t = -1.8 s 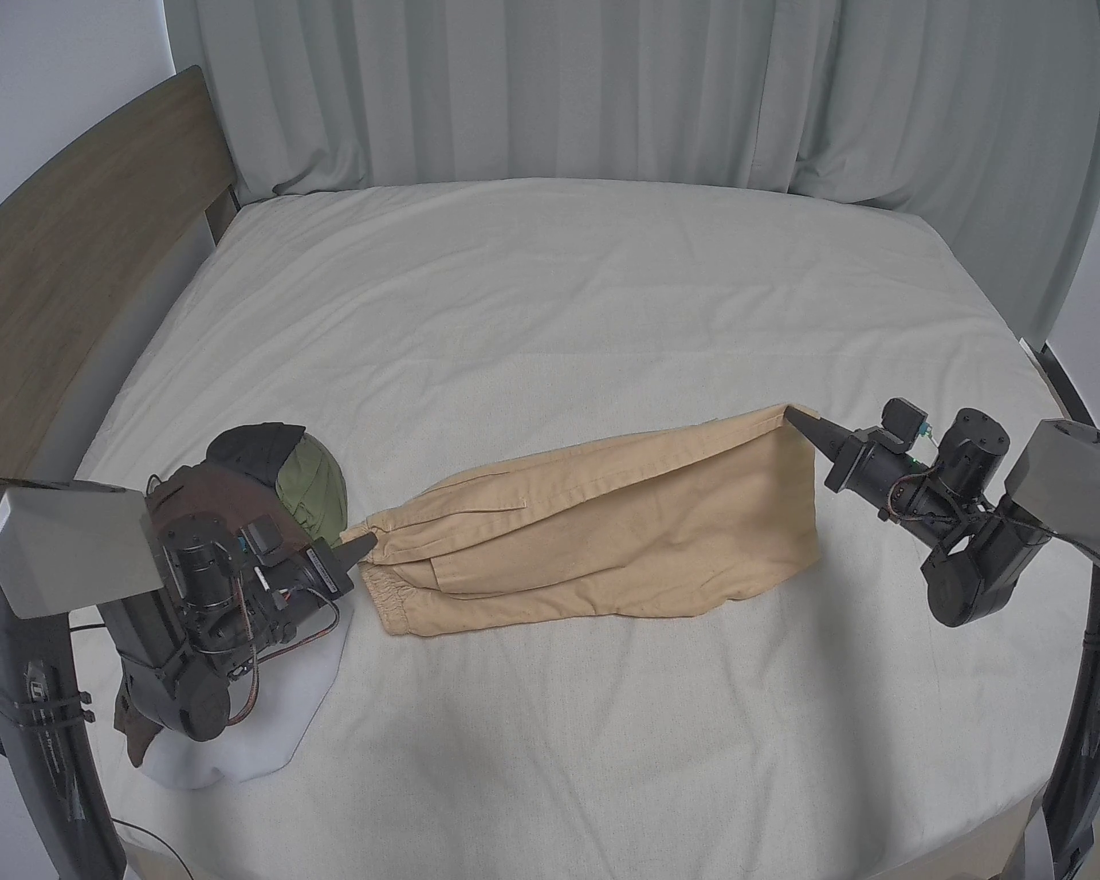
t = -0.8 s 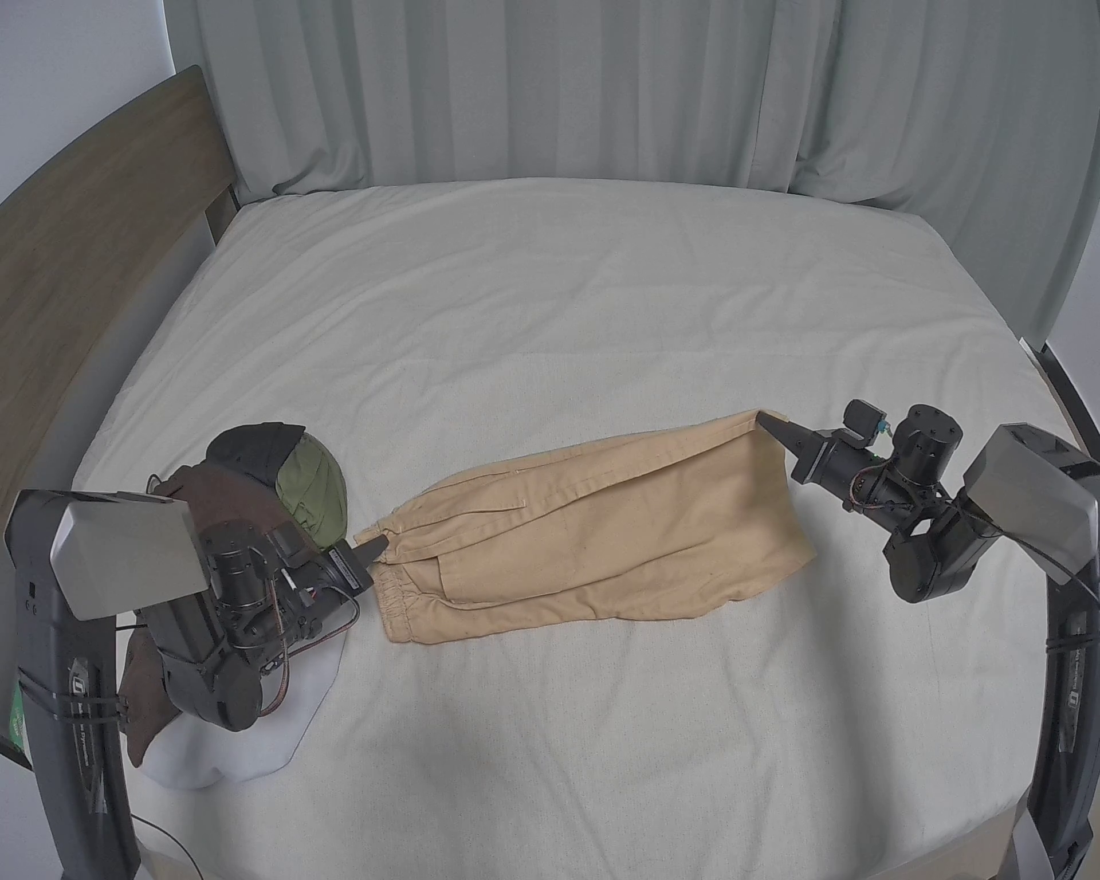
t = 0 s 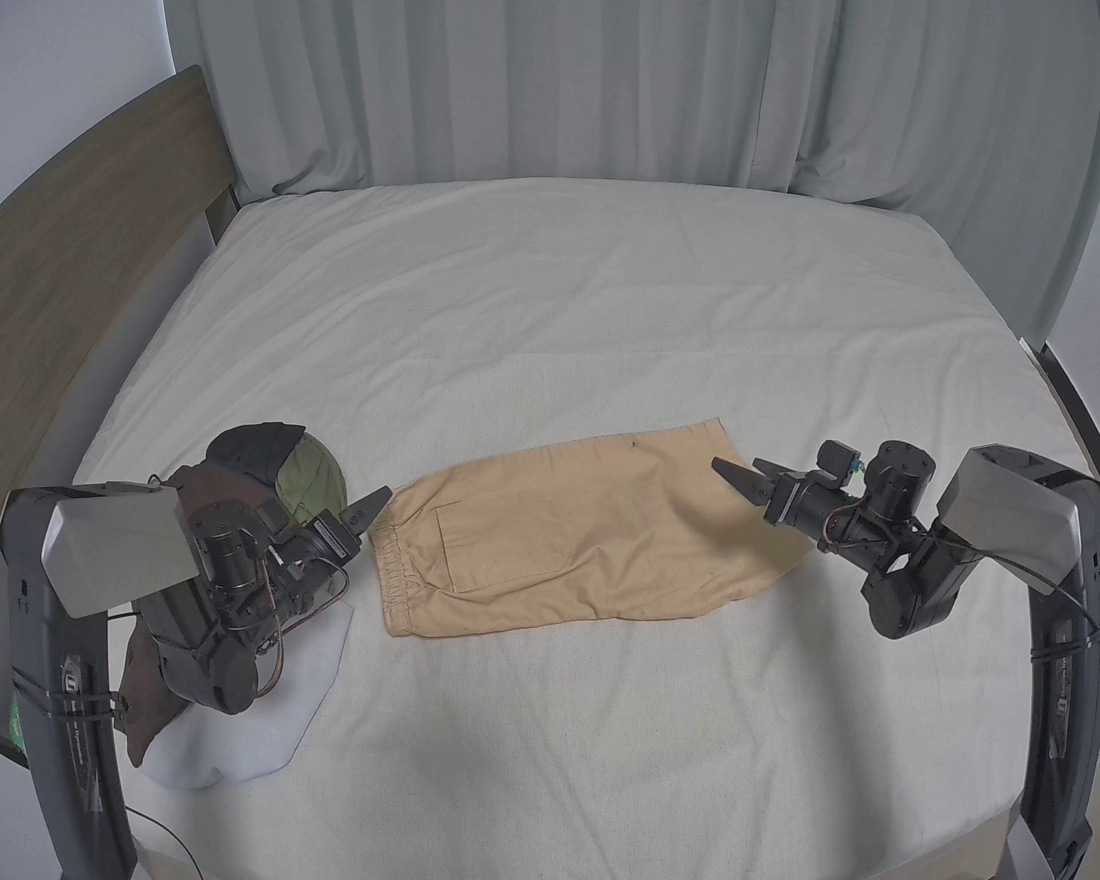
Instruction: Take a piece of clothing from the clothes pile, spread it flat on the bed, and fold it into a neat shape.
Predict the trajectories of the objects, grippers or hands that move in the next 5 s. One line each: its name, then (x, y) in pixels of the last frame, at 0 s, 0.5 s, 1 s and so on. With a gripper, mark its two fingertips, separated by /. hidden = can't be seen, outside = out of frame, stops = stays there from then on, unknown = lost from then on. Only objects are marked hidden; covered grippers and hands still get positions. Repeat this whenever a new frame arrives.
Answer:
tan shorts: (579, 535) (579, 535) (579, 535) (579, 535) (579, 535) (579, 535) (579, 535) (581, 537) (589, 550) (605, 581) (621, 619)
robot's left gripper: (349, 530)/(390, 495) (353, 496)/(396, 460) (354, 449)/(401, 415) (356, 431)/(415, 415) (363, 444)/(435, 457) (368, 474)/(443, 505) stops
robot's right gripper: (716, 459)/(756, 460) (695, 525)/(739, 524) (696, 571)/(741, 567) (695, 618)/(741, 612) (682, 616)/(729, 609) (650, 595)/(699, 593) (634, 576)/(680, 582) (657, 582)/(660, 582) (668, 605)/(671, 605) (686, 643)/(688, 644) (711, 697)/(714, 697)

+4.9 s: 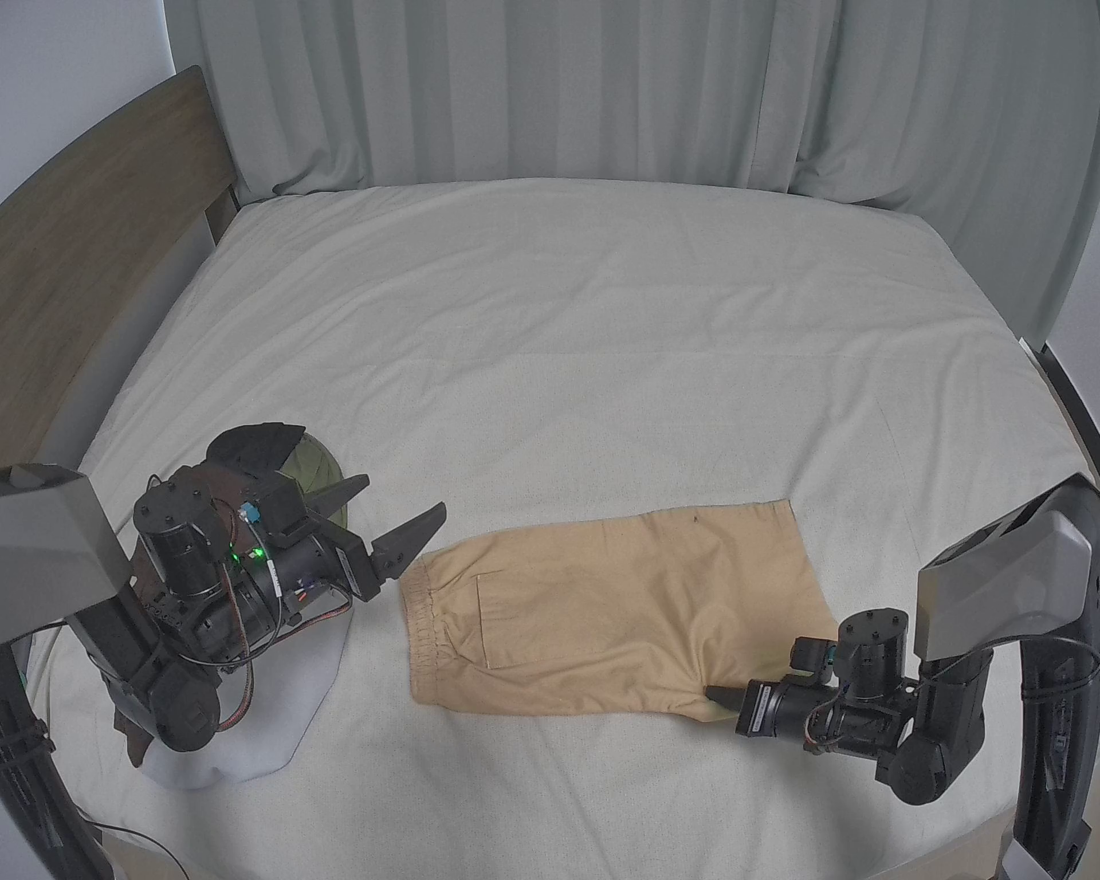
robot's left gripper: (369, 483)/(442, 512) (369, 483)/(441, 512) (376, 491)/(447, 520) (385, 512)/(451, 547) (393, 534)/(456, 569) (407, 579)/(466, 604) (405, 616)/(460, 636) (400, 641)/(453, 655) (408, 654)/(457, 655) (429, 657)/(477, 649) (433, 654)/(484, 642)
robot's right gripper: (708, 687)/(711, 687) (702, 716)/(708, 716) (663, 779)/(724, 765) (641, 770)/(699, 740) (652, 702)/(705, 667) (682, 621)/(732, 597) (685, 618)/(734, 595) (683, 623)/(733, 599) (678, 631)/(728, 607) stops

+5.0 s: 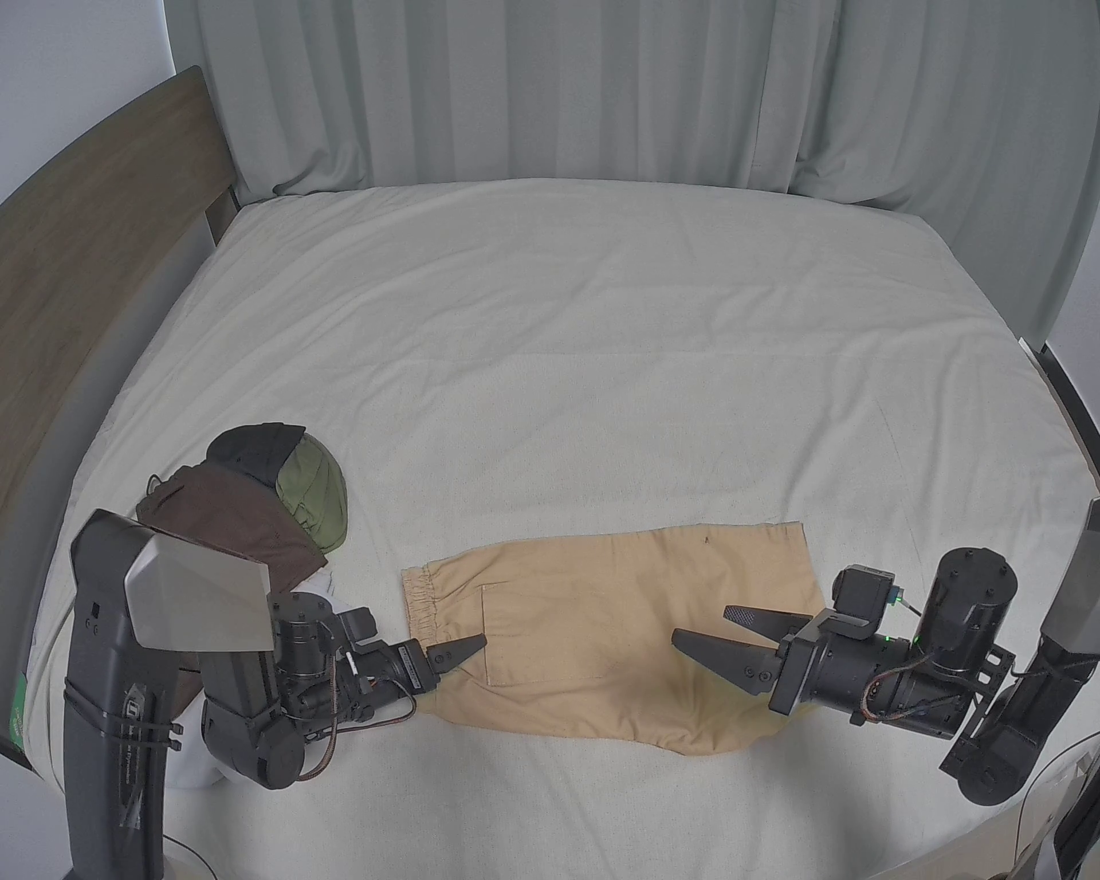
tan shorts: (624, 636) (621, 637) (618, 637) (614, 638) (605, 641) (591, 645) (584, 646) (574, 648) (560, 650) stops
robot's left gripper: (433, 654)/(484, 642) (447, 650)/(473, 644) (448, 644)/(454, 642) (439, 650)/(445, 649) (427, 643)/(432, 641) (408, 642)/(413, 640) (401, 640)/(406, 638) (389, 636)/(393, 634) (370, 640)/(375, 640) (361, 637)/(366, 637) (379, 626)/(384, 626)
robot's right gripper: (677, 632)/(727, 608) (678, 632)/(729, 608) (675, 640)/(727, 618) (675, 682)/(728, 661) (675, 686)/(728, 665) (677, 683)/(730, 663) (678, 679)/(731, 659) stops

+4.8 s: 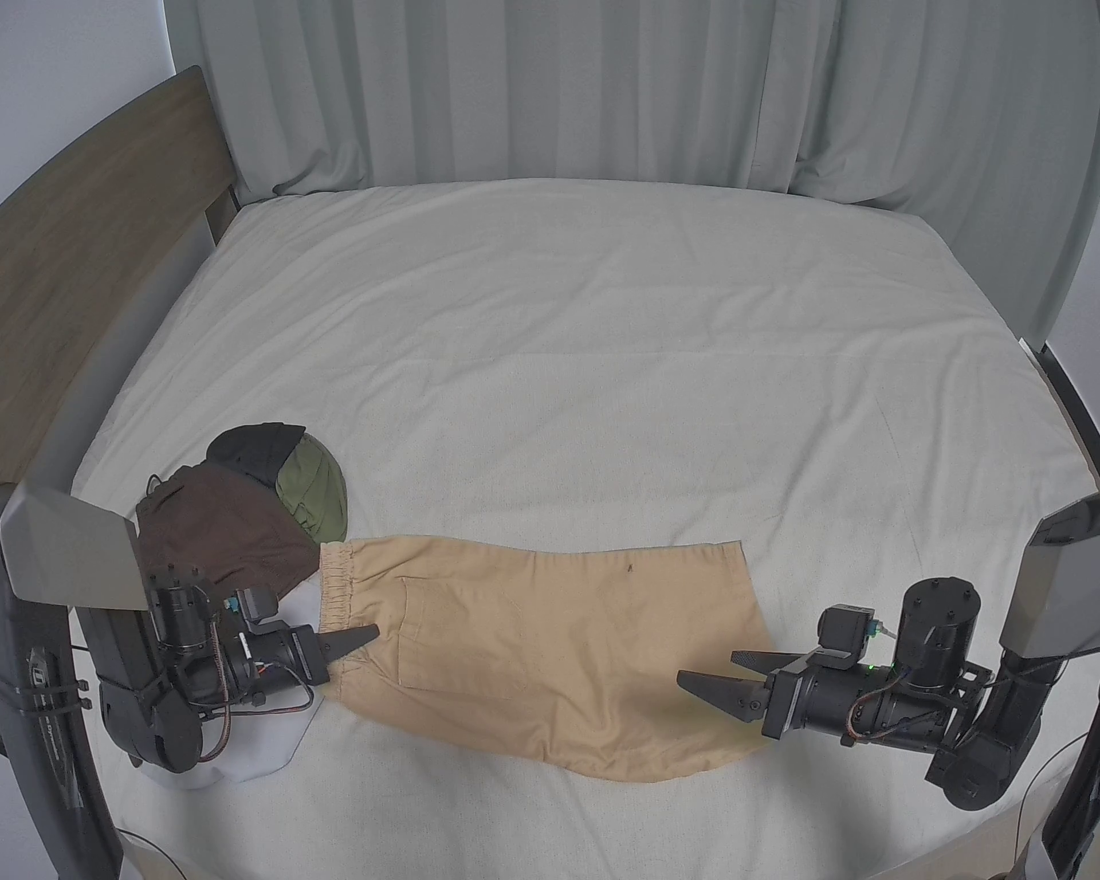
tan shorts: (557, 651) (560, 650) (567, 648) (585, 643) (603, 638) (622, 641) (643, 648) (657, 651) (662, 656) (667, 659) (670, 661)
robot's left gripper: (372, 632)/(377, 632) (391, 620)/(396, 620) (411, 614)/(416, 614) (446, 597)/(451, 597) (491, 575)/(496, 573) (530, 590)/(535, 588) (579, 607)/(585, 605) (613, 613)/(619, 611) (648, 618)/(654, 616) (651, 620)/(669, 616) (658, 626)/(715, 614)
robot's right gripper: (681, 673)/(734, 653) (681, 671)/(734, 650) (682, 668)/(735, 647) (693, 640)/(744, 621) (723, 575)/(769, 559) (738, 535)/(782, 523) (745, 522)/(788, 511) (751, 511)/(793, 502) (760, 502)/(800, 494) stops

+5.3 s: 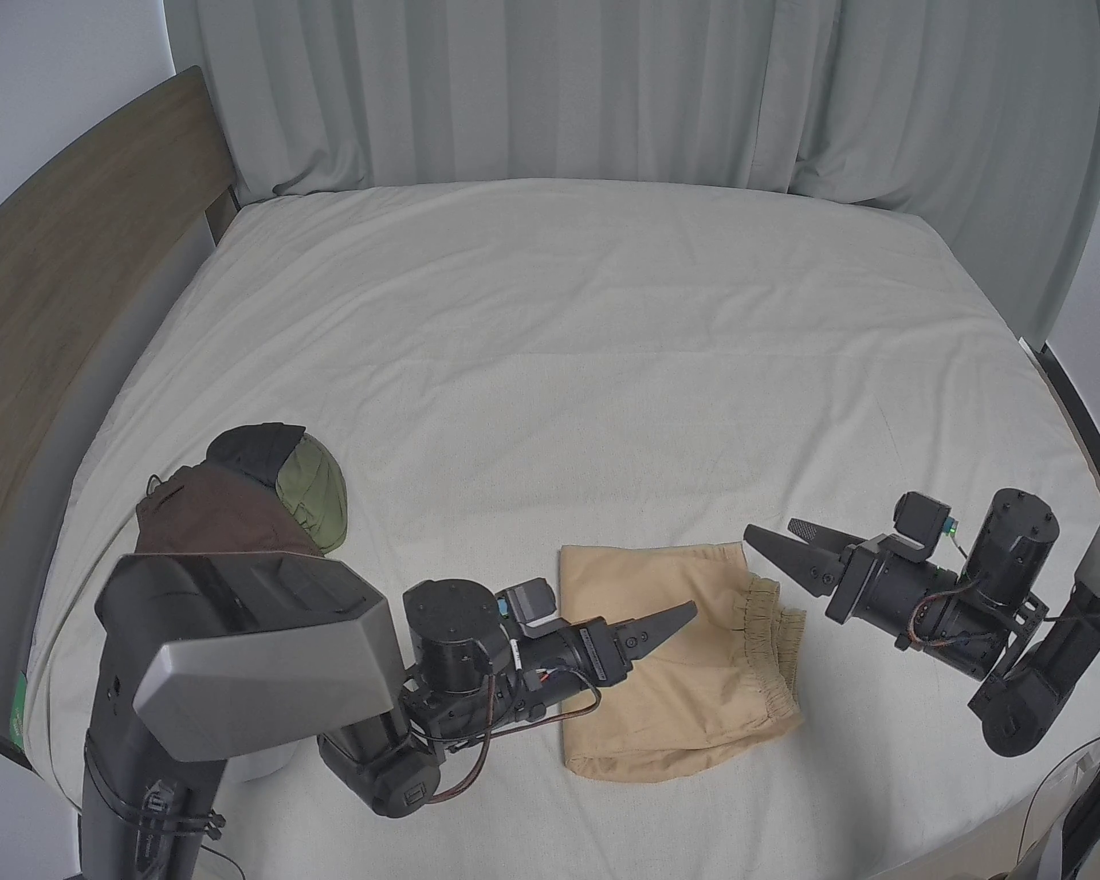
robot's left gripper: (633, 623)/(691, 609) (544, 613)/(608, 630) (416, 563)/(481, 617) (380, 541)/(440, 599) (370, 531)/(430, 589) (373, 534)/(433, 593) stops
robot's right gripper: (750, 528)/(793, 521) (725, 593)/(772, 585) (712, 645)/(761, 637) (701, 695)/(753, 688) (701, 728)/(754, 718) (702, 647)/(756, 643) (710, 625)/(766, 627) (730, 656)/(782, 644) (758, 719)/(808, 698) (750, 723)/(800, 708) (721, 717)/(770, 708)

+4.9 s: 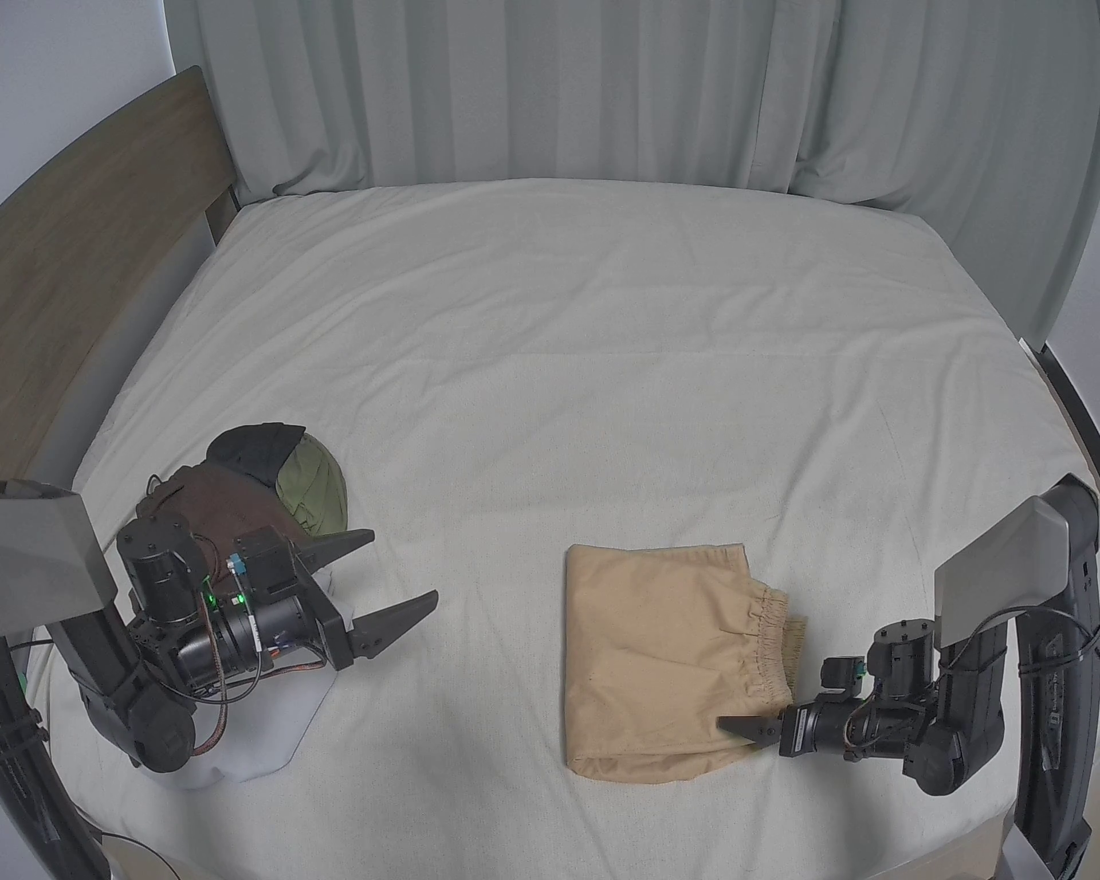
tan shorts: (676, 663) (676, 663) (677, 662) (674, 655) (670, 643) (657, 595) (643, 548) (629, 500) (618, 457) (608, 414) (596, 383)
robot's left gripper: (374, 538)/(434, 598) (373, 539)/(433, 599) (373, 539)/(434, 600) (373, 537)/(433, 597) (369, 537)/(430, 599) (363, 530)/(424, 594) (359, 524)/(420, 588) (359, 528)/(420, 591) (358, 529)/(419, 591) (350, 530)/(411, 590) (348, 537)/(409, 595)
robot's right gripper: (722, 718)/(771, 709) (723, 716)/(768, 707) (742, 713)/(751, 711) (740, 681)/(748, 678) (728, 650)/(737, 646) (718, 588)/(725, 584) (705, 507)/(711, 504) (691, 446)/(696, 446) (663, 405)/(669, 407) (655, 359)/(661, 362) (640, 331)/(646, 335)

